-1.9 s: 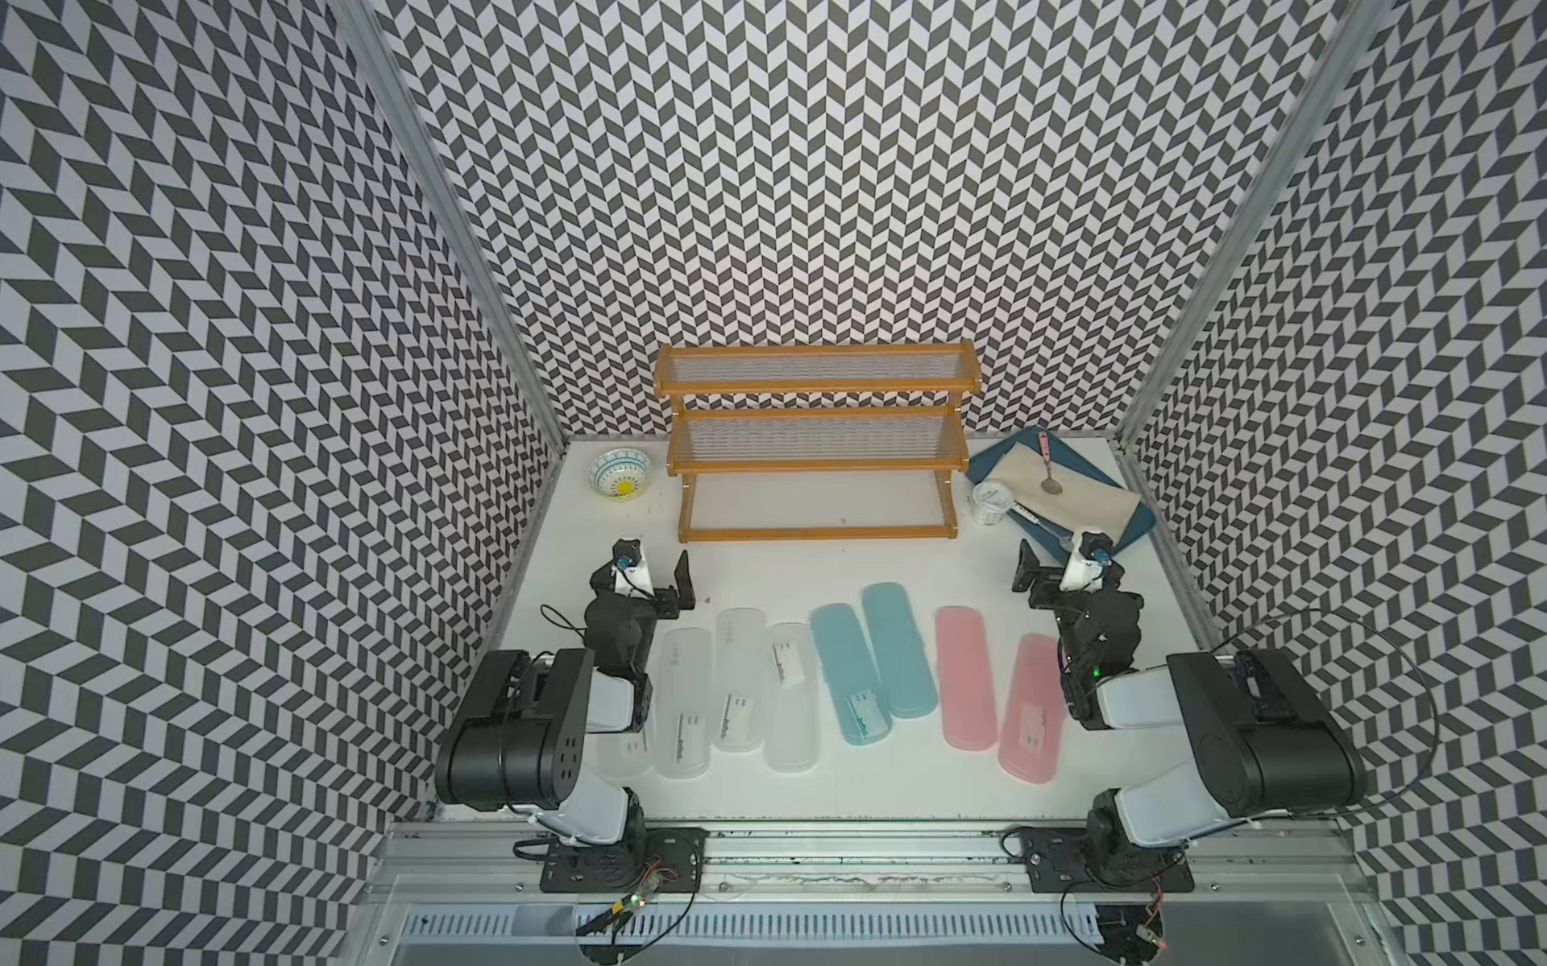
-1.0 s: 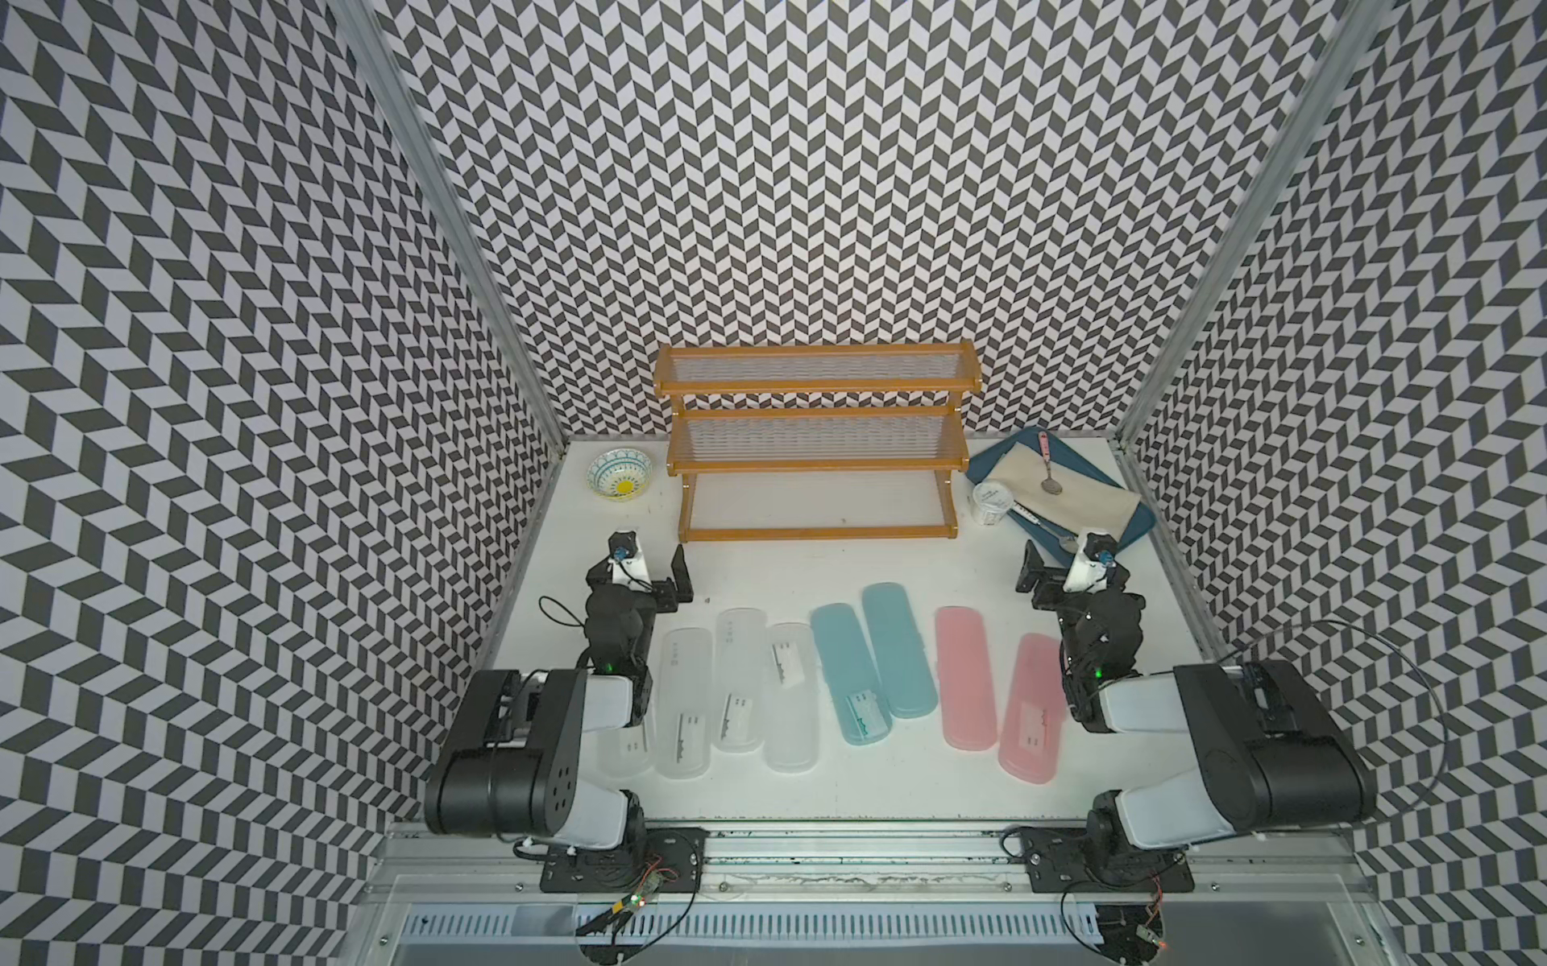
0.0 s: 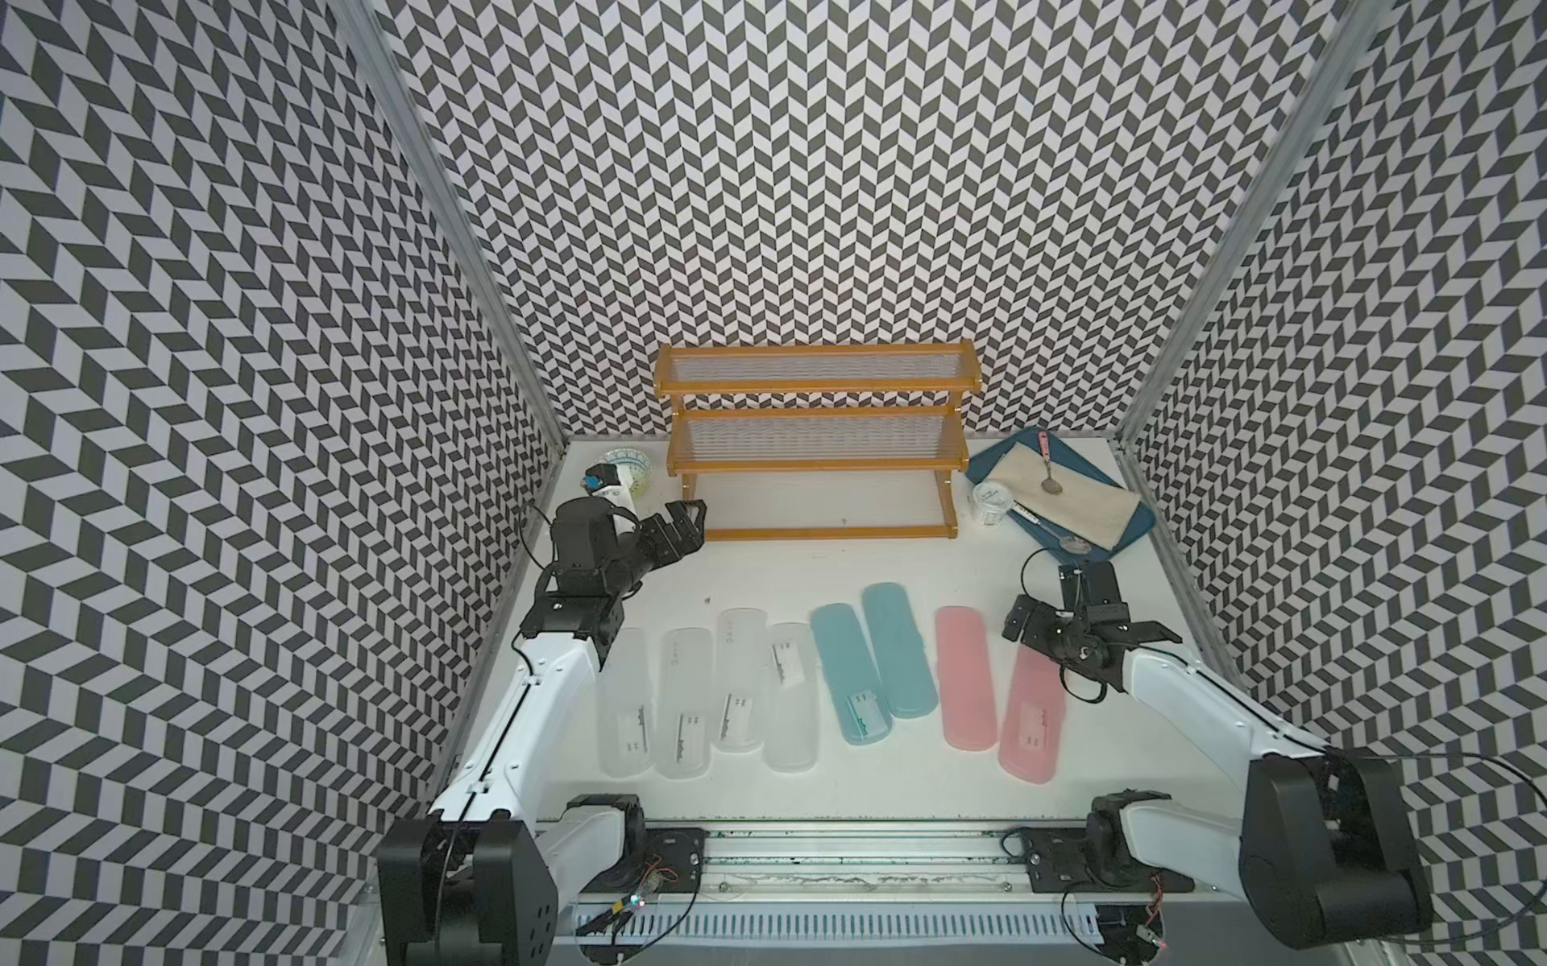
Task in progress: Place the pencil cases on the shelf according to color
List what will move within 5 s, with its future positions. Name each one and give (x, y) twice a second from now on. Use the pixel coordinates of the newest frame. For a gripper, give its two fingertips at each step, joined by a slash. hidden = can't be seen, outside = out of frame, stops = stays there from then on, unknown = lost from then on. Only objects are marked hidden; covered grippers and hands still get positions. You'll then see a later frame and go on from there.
pink pencil case with label: (1032, 708) (1032, 708) (1032, 708) (1033, 683) (1034, 659) (1032, 654) (1032, 654) (1030, 654) (1026, 654) (1018, 622) (966, 580)
robot's left gripper: (655, 524)/(703, 505) (681, 536)/(728, 522) (693, 540)/(738, 527) (695, 540)/(739, 527) (694, 540)/(739, 527) (696, 538)/(739, 525) (698, 539)/(741, 526) (711, 552)/(749, 536) (711, 550)/(748, 534) (690, 536)/(734, 524) (732, 535)/(780, 528)
robot's right gripper: (1008, 620)/(1064, 647) (1014, 636)/(1071, 667) (1014, 647)/(1070, 676) (1016, 633)/(1063, 652) (1018, 579)/(1078, 603) (996, 643)/(1055, 670) (1001, 661)/(1063, 691) (1003, 673)/(1063, 703) (997, 679)/(1047, 702) (995, 646)/(1046, 667) (940, 612)/(988, 617)

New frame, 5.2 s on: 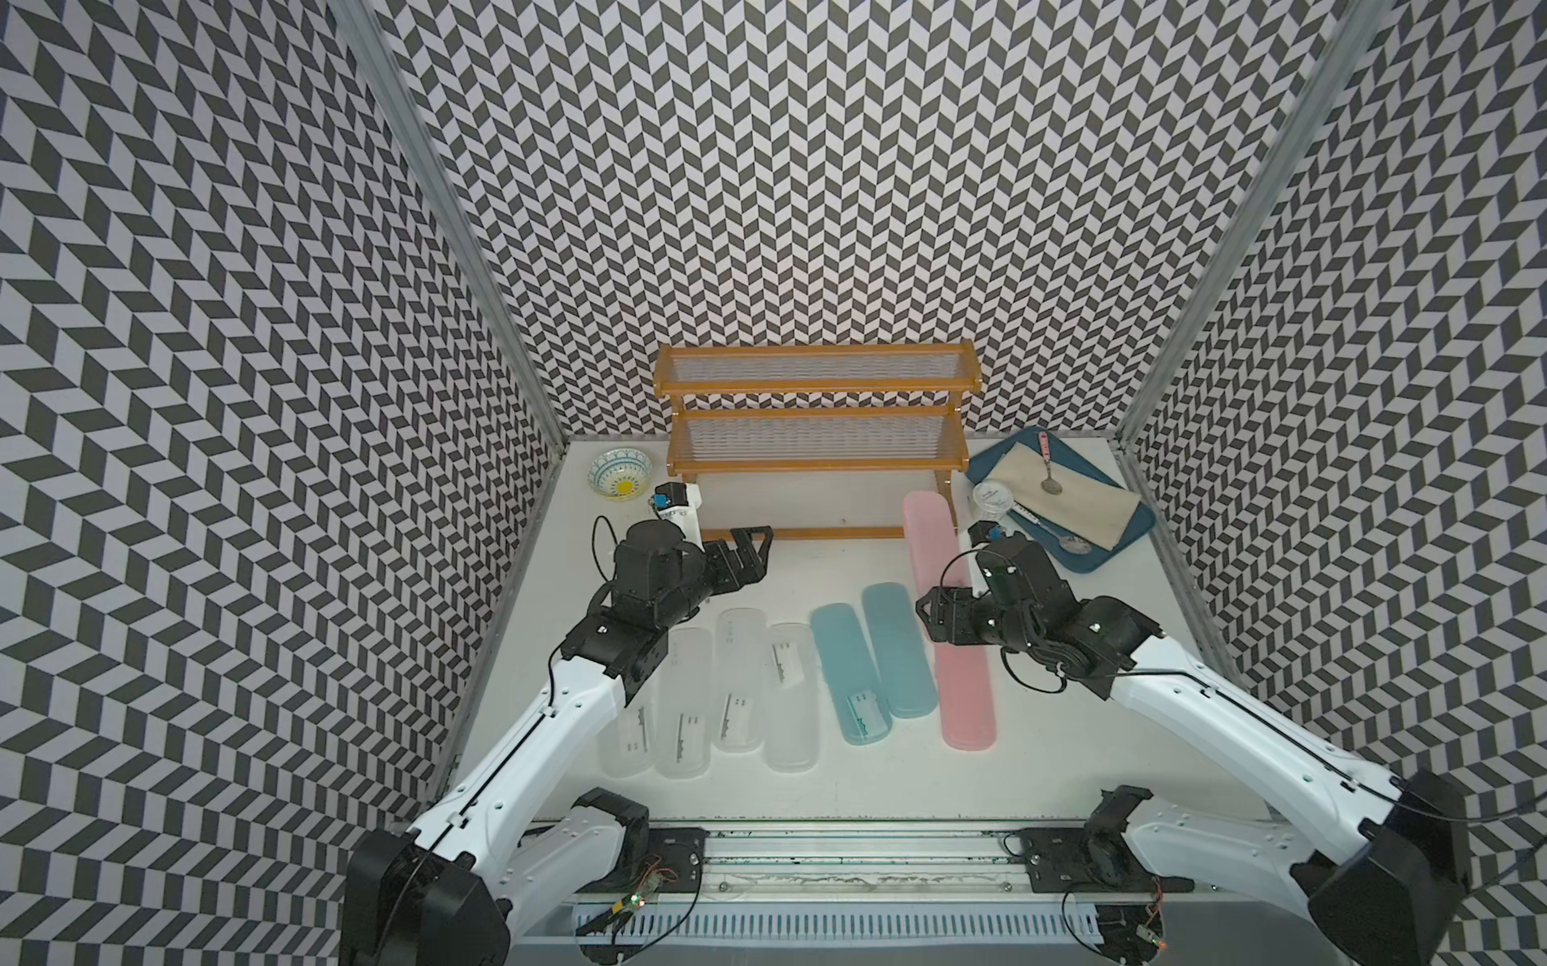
pink pencil case with label: (935, 563) (923, 480) (911, 397) (914, 340) (927, 334) (929, 350) stops
robot's left gripper: (722, 544)/(771, 531) (732, 481)/(789, 471) (728, 430)/(785, 426) (716, 458)/(771, 458) (717, 460)/(772, 460) (721, 461)/(774, 462) (722, 461)/(776, 463) (733, 473)/(785, 475) (735, 558)/(788, 568) (727, 568)/(782, 578) (727, 569)/(782, 580)
robot's right gripper: (919, 607)/(965, 606) (906, 567)/(953, 563) (884, 436)/(936, 437) (881, 375)/(931, 378) (910, 365)/(963, 372) (906, 374)/(959, 379) (918, 349)/(984, 354) (984, 468)/(1053, 471) (952, 648)/(1008, 654) (938, 678)/(998, 686) (954, 649)/(1014, 661)

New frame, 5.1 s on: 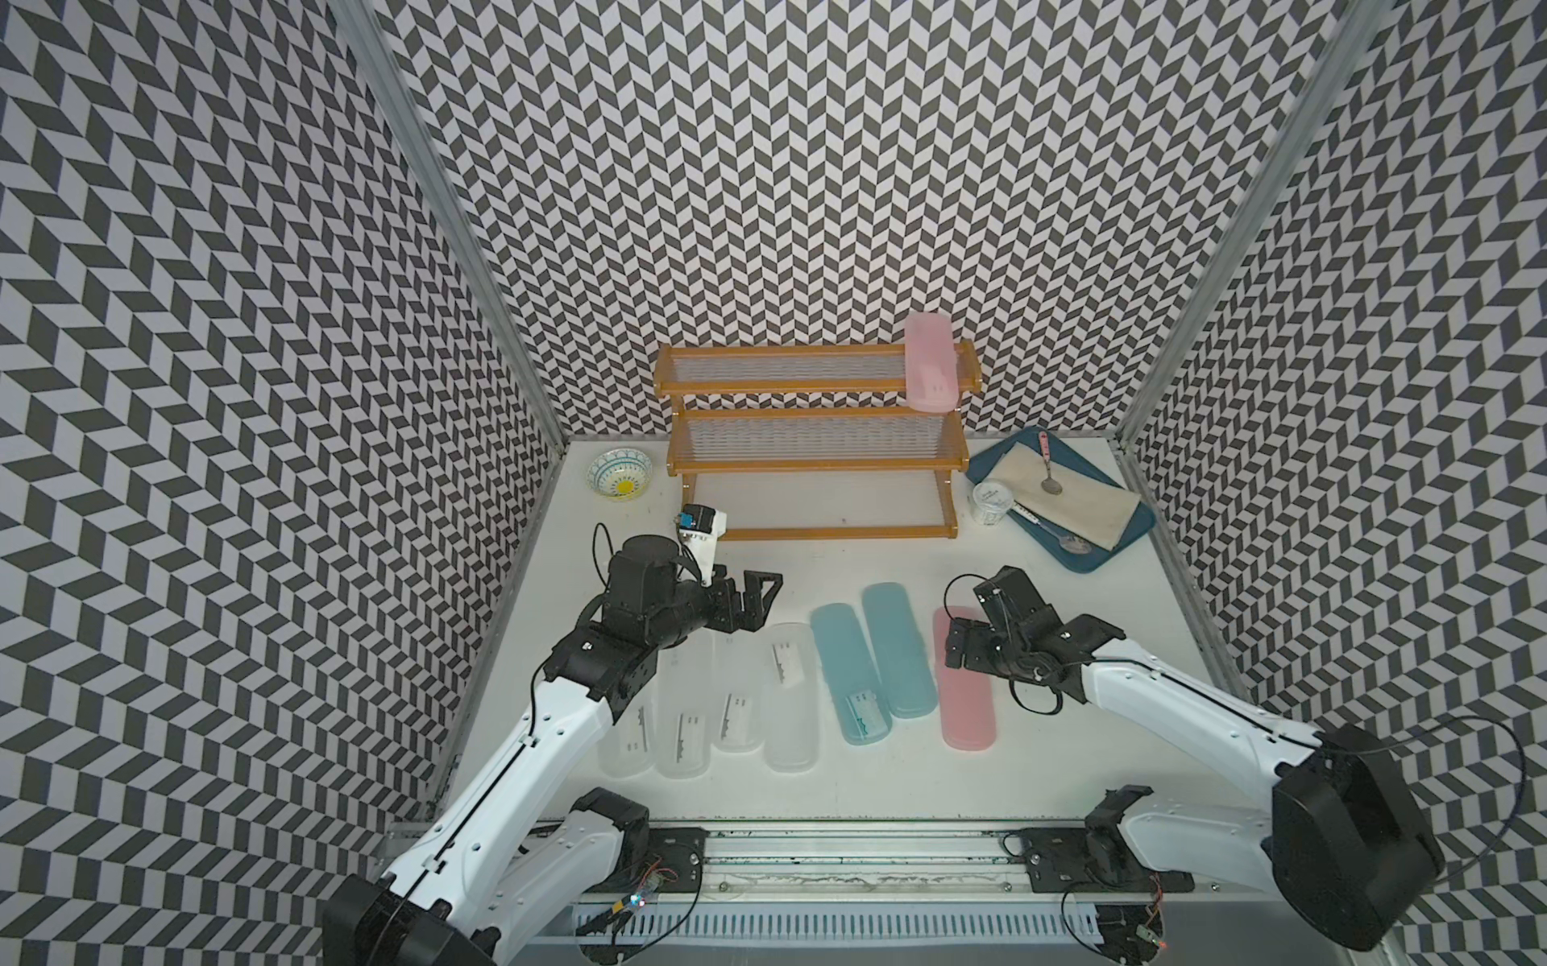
plain pink pencil case: (964, 676) (973, 677) (984, 679) (984, 674) (976, 659) (962, 628) (962, 628) (962, 628) (968, 625) stops
robot's left gripper: (727, 569)/(782, 580) (727, 569)/(782, 580) (727, 571)/(782, 580) (727, 571)/(781, 581) (723, 571)/(778, 580) (731, 557)/(783, 560) (733, 546)/(786, 549) stops
robot's right gripper: (947, 644)/(1006, 656) (937, 644)/(995, 654) (963, 633)/(1015, 642) (960, 628)/(1018, 638) (957, 615)/(1003, 621) (957, 582)/(1018, 590) (942, 658)/(999, 671) (940, 650)/(998, 661) (953, 641)/(1011, 654) (951, 661)/(1011, 671) (959, 661)/(1006, 668)

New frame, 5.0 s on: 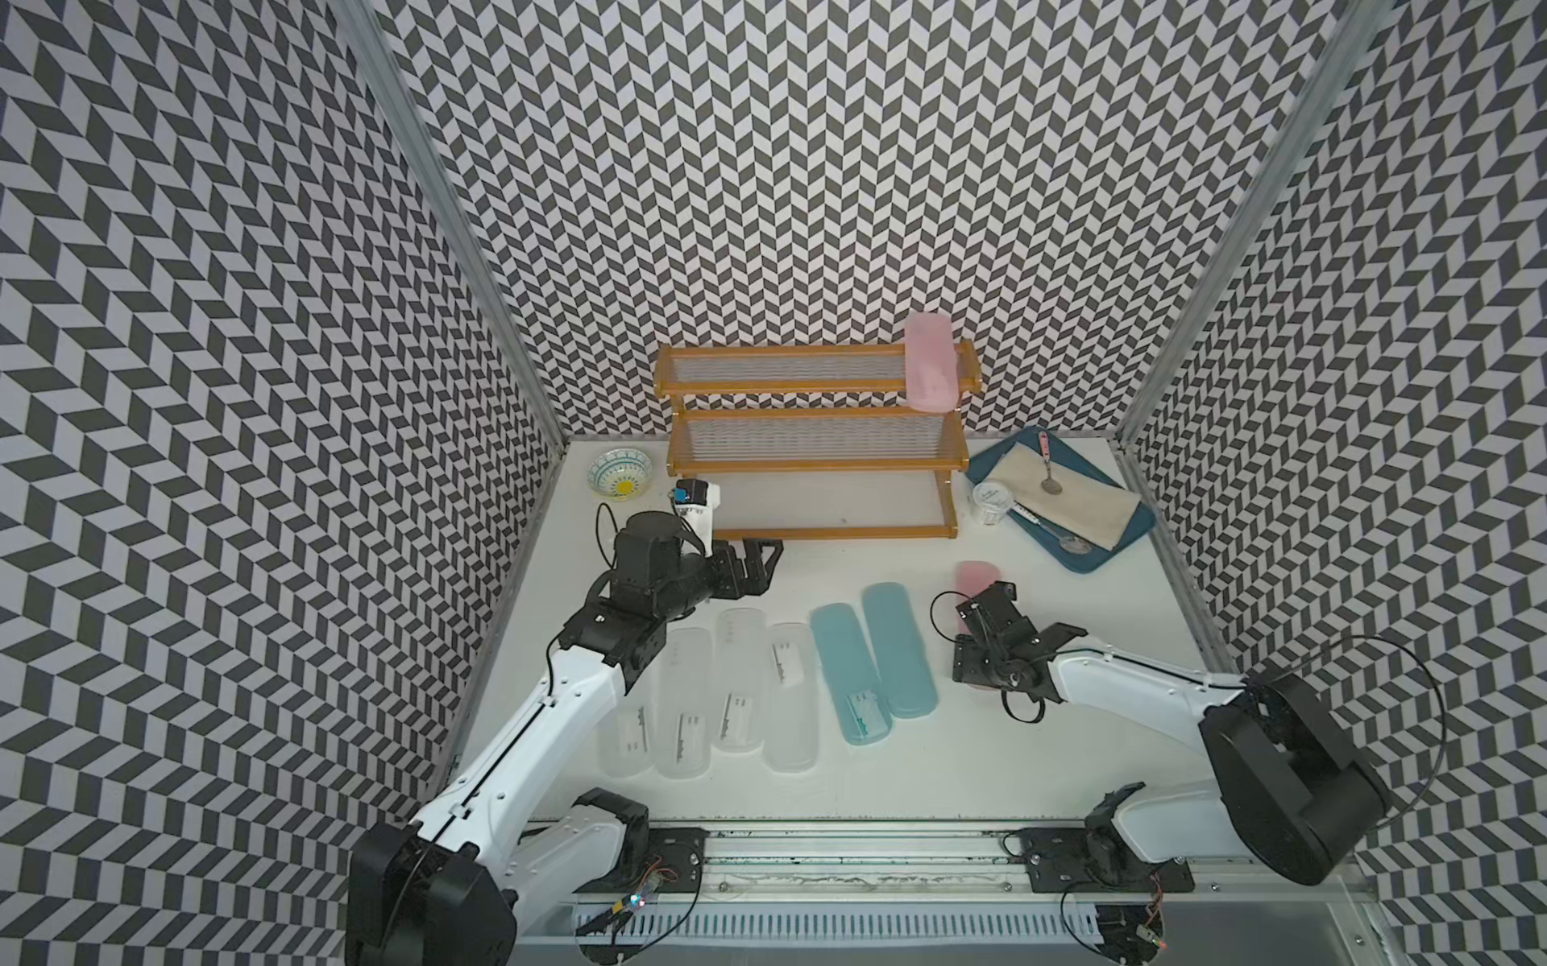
plain pink pencil case: (979, 623) (964, 633) (917, 561) (877, 469) (848, 387) (845, 351) (848, 355) (839, 365) stops
robot's left gripper: (729, 544)/(782, 545) (729, 545)/(782, 546) (727, 451)/(784, 456) (727, 446)/(784, 445) (727, 461)/(782, 461) (732, 464)/(785, 465) (731, 463)/(782, 463) (731, 462)/(782, 463) (732, 466)/(783, 466) (729, 508)/(780, 500) (722, 519)/(778, 513)
robot's right gripper: (959, 661)/(1006, 668) (949, 677)/(998, 680) (904, 626)/(954, 625) (851, 517)/(902, 516) (825, 424)/(874, 427) (828, 394)/(874, 397) (830, 390)/(876, 397) (821, 381)/(871, 390) (843, 377)/(900, 388) (911, 521)/(968, 519) (909, 591)/(962, 588)

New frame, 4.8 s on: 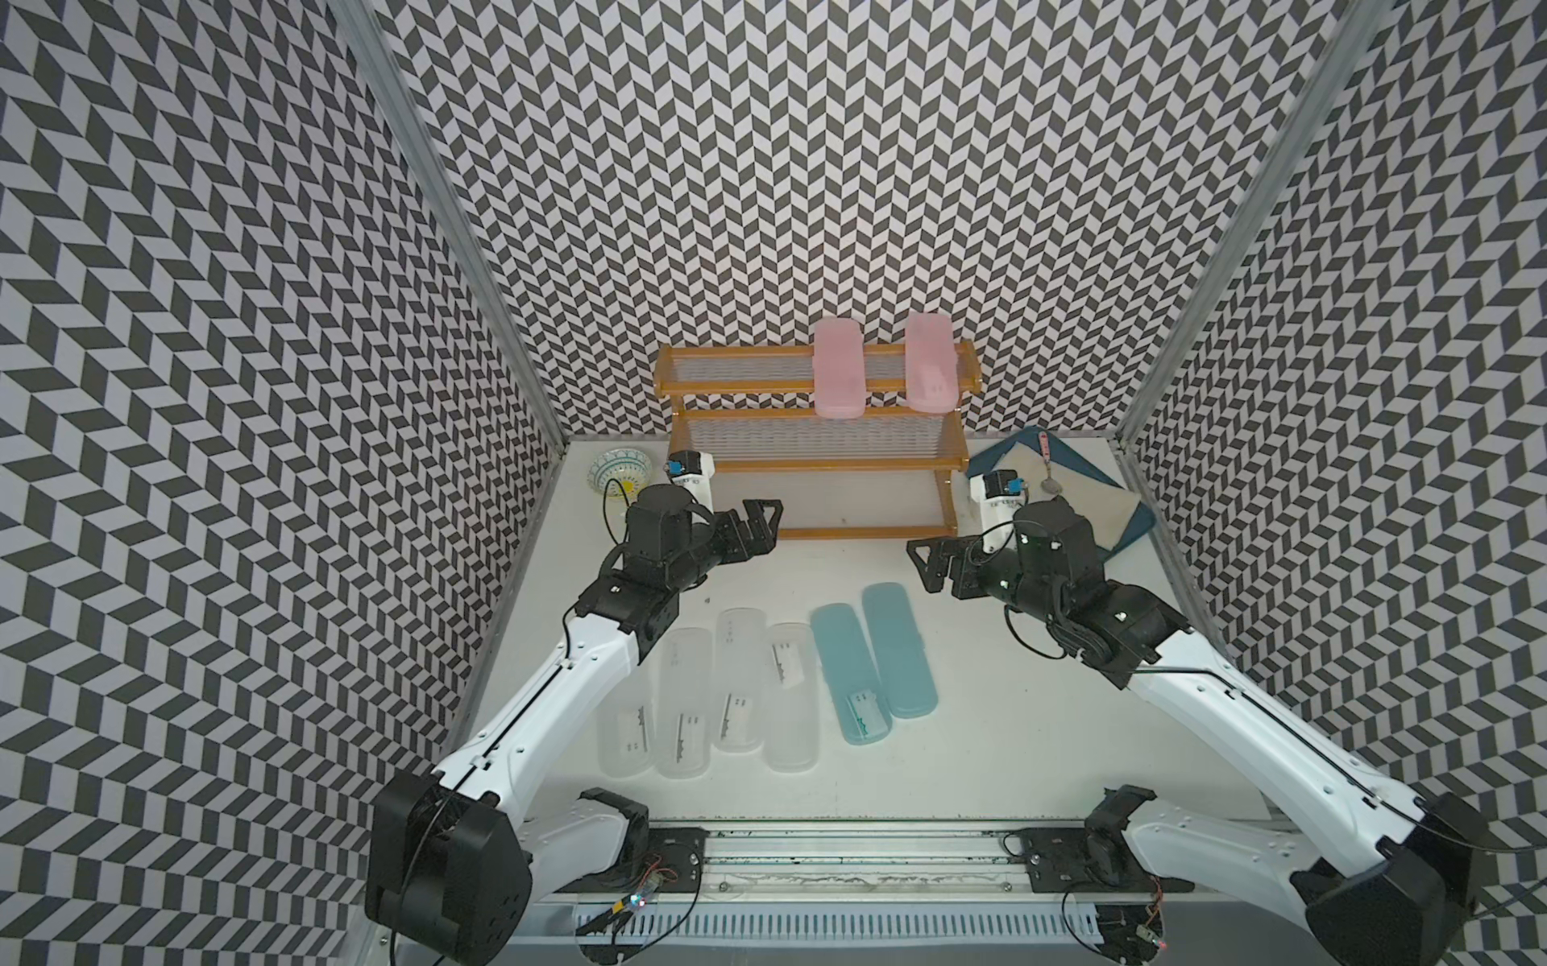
plain blue pencil case: (899, 650) (899, 650) (899, 650) (901, 645) (911, 645) (911, 645) (914, 643) (920, 647) (926, 645) (933, 622) (913, 556)
robot's left gripper: (728, 515)/(780, 504) (694, 534)/(754, 534) (698, 555)/(756, 554) (695, 557)/(752, 553) (702, 563)/(756, 559) (700, 556)/(755, 553) (705, 558)/(760, 555) (706, 558)/(760, 555) (713, 559)/(764, 551) (725, 493)/(777, 487) (721, 478)/(772, 473)
robot's right gripper: (908, 546)/(963, 542) (890, 633)/(945, 627) (891, 684)/(946, 679) (891, 680)/(947, 677) (911, 686)/(968, 680) (910, 693)/(967, 687) (910, 695)/(957, 691) (909, 699)/(962, 695) (914, 702)/(960, 700) (922, 676)/(969, 676) (897, 598)/(946, 599)

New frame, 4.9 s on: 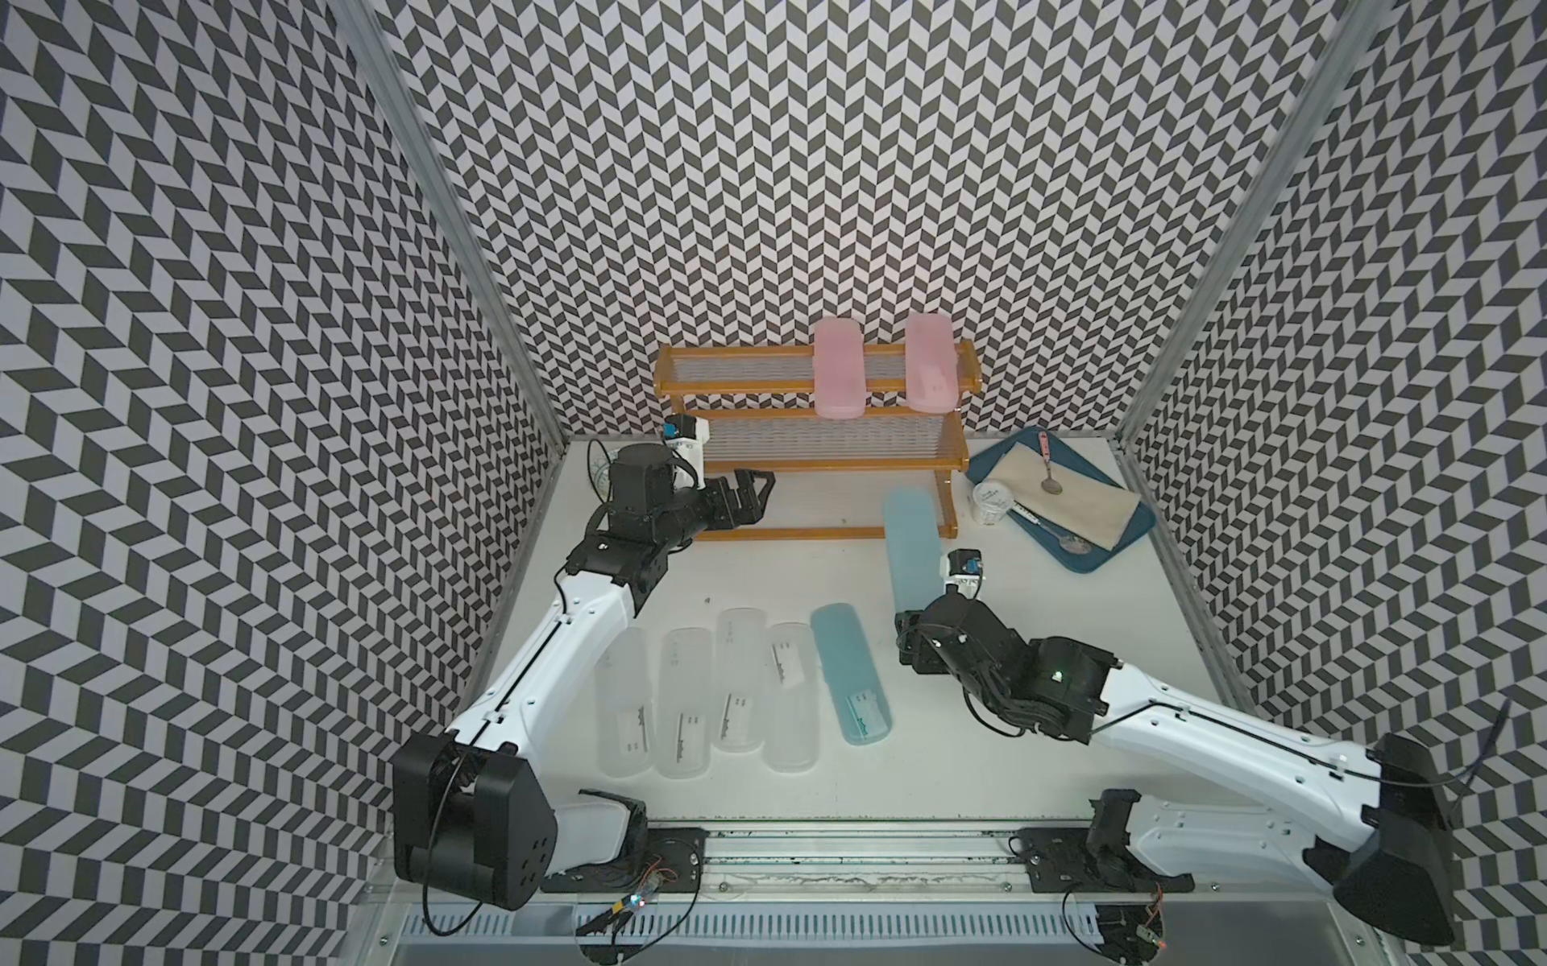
plain blue pencil case: (916, 570) (900, 502) (887, 455) stops
robot's left gripper: (722, 482)/(774, 477) (724, 477)/(774, 474) (731, 489)/(779, 485) (730, 490)/(777, 486) (730, 491)/(776, 486) (724, 527)/(768, 518) (698, 573)/(749, 563) (691, 585)/(743, 575) (678, 580)/(732, 569) stops
robot's right gripper: (901, 617)/(950, 618) (879, 533)/(926, 535) (869, 496)/(913, 499) (864, 479)/(907, 483) (854, 484)/(910, 490) (873, 521)/(930, 525) (882, 650)/(935, 642) (838, 707)/(891, 692) (831, 695)/(888, 683) (859, 710)/(916, 691) (855, 722)/(911, 700)

